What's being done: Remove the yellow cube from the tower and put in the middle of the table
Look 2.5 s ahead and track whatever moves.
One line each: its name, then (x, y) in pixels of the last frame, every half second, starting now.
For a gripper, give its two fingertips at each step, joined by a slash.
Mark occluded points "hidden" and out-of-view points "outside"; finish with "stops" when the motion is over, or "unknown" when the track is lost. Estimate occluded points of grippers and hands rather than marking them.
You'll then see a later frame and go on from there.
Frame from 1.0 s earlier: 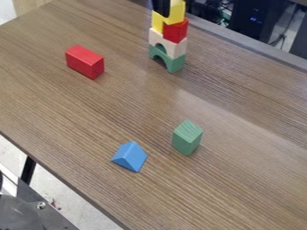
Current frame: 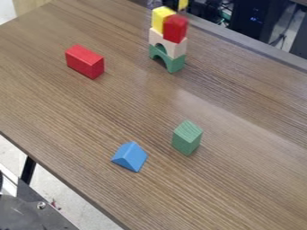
yellow cube: (181, 2) hidden (213, 1) (214, 35) (215, 69) (216, 96)
black robot gripper: (173, 7)/(190, 1) outside (203, 6)/(224, 0) (204, 42)/(227, 35) (205, 77)/(230, 69) (206, 106)/(232, 96)

